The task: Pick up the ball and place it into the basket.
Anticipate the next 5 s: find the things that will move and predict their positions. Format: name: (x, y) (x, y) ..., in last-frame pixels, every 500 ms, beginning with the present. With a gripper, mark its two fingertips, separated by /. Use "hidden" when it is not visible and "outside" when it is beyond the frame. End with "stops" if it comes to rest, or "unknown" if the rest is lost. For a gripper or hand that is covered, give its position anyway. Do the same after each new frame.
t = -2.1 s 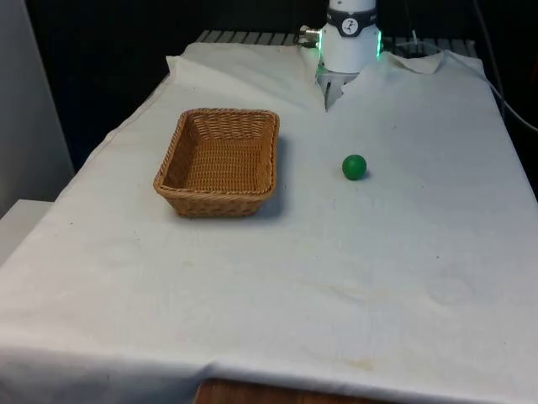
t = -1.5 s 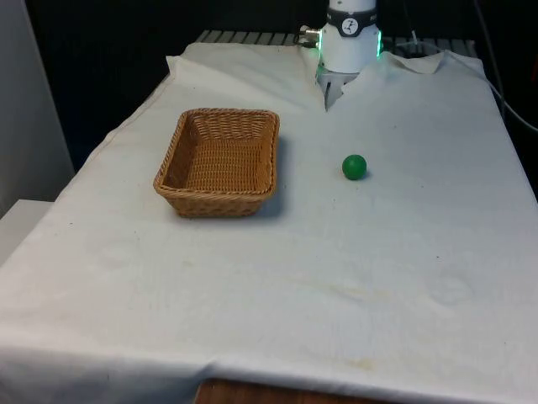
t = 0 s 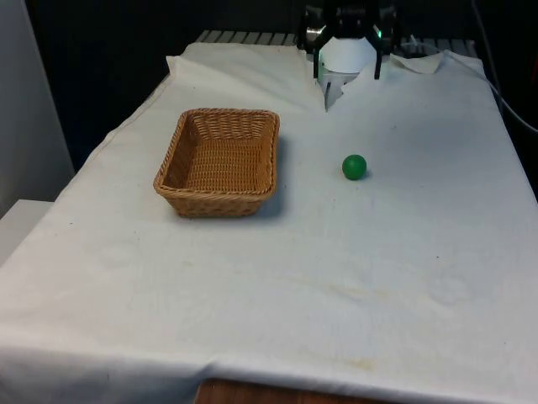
green ball: (354, 167) (354, 167) (354, 167) (354, 167) (354, 167) (354, 167) (354, 164) (353, 159) (356, 145) (361, 118) (360, 93)
black two-finger gripper: (316, 77)/(377, 78) (322, 96)/(380, 98) (327, 115)/(384, 117) (331, 134)/(386, 137) (328, 149)/(381, 154) (323, 160)/(376, 166) (327, 163)/(373, 168) (334, 161)/(369, 166) (340, 151)/(370, 153) (345, 125)/(376, 126) (344, 101)/(376, 101)

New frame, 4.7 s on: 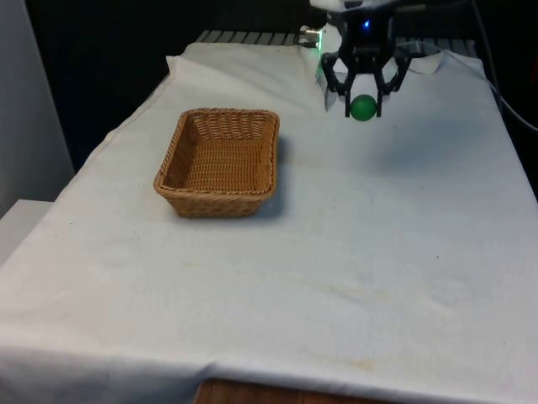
green ball: (363, 108) (357, 82) (343, 82) (317, 91) (289, 105) (262, 126) (238, 148) (229, 170) (233, 177) (239, 180) (243, 184)
black two-finger gripper: (347, 115)/(379, 115) (341, 92)/(374, 91) (327, 92)/(359, 91) (300, 100)/(333, 100) (272, 113)/(304, 115) (247, 133)/(277, 136) (223, 154)/(252, 159) (214, 174)/(243, 178) (206, 174)/(250, 182) (209, 160)/(264, 168) (222, 141)/(280, 148)

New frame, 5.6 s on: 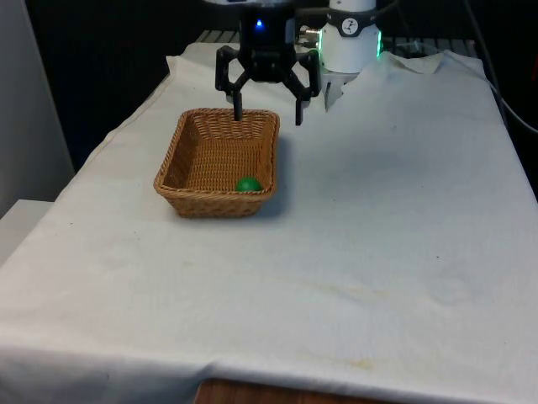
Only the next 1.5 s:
black two-finger gripper: (238, 119)/(298, 124) (266, 112)/(330, 114) (299, 109)/(365, 109) (315, 98)/(381, 97)

